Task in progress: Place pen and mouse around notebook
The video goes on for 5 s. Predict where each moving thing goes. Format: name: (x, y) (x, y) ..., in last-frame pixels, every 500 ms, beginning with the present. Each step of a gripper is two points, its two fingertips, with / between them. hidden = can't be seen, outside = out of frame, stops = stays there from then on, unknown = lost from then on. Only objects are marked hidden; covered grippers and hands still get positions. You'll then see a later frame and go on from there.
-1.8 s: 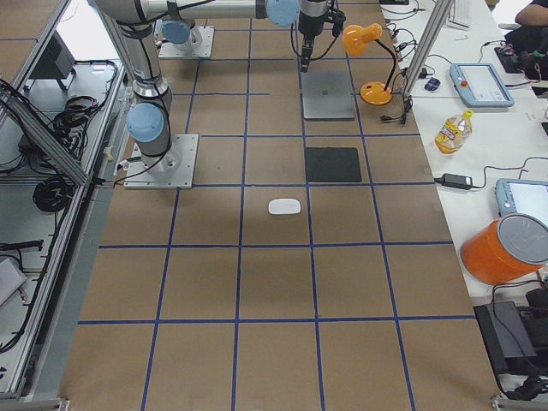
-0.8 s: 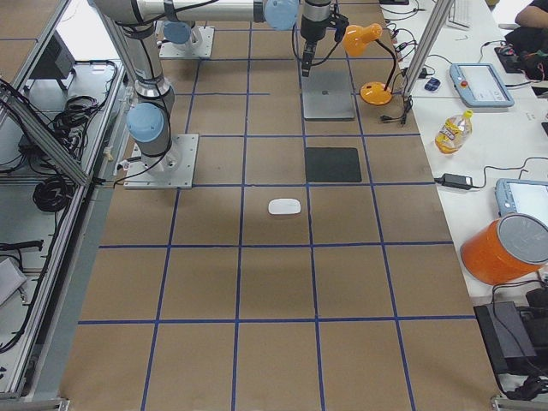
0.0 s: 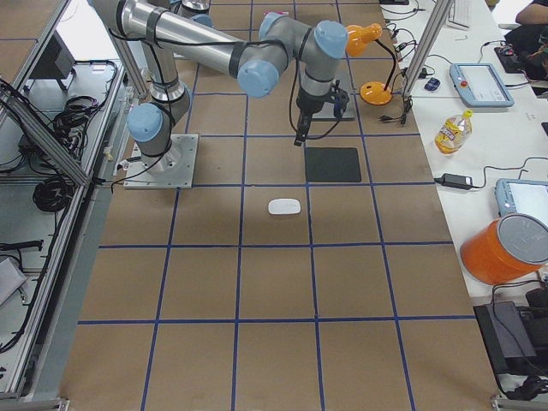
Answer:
white computer mouse: (284, 206) (284, 206) (284, 206) (284, 206) (284, 206) (284, 206) (297, 194) (322, 170) (332, 159) stops
pink pen: (277, 14) (277, 14) (277, 13) (277, 11) (277, 11) (277, 18) (278, 33) (280, 54) (280, 68) (279, 79) (276, 92)
left gripper: outside (282, 11)/(283, 16) (281, 11)/(282, 15) (281, 10)/(281, 14) (280, 11)/(280, 14) (279, 17)/(281, 20) (280, 31)/(283, 33) (281, 51)/(284, 53) (279, 64)/(284, 66) (276, 75)/(284, 76) (271, 87)/(285, 89)
right gripper: (297, 146)/(300, 138) (286, 195)/(288, 186) (287, 205)/(288, 195) (289, 211)/(290, 200) (290, 217)/(291, 204) (287, 217)/(288, 204) (299, 203)/(300, 191) (323, 178)/(324, 167) (335, 167)/(335, 156) (336, 156)/(336, 146) (336, 137)/(336, 129)

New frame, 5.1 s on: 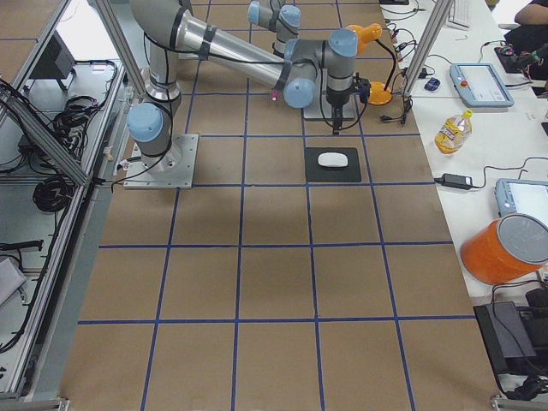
left gripper: (271, 88)/(285, 91) (271, 78)/(289, 82) (272, 65)/(292, 70) (274, 18)/(294, 22) outside outside outside outside outside outside outside
right gripper: (336, 134)/(336, 127) (322, 99)/(322, 92) (309, 67)/(309, 61) (301, 67)/(303, 61) (303, 66)/(304, 60) stops

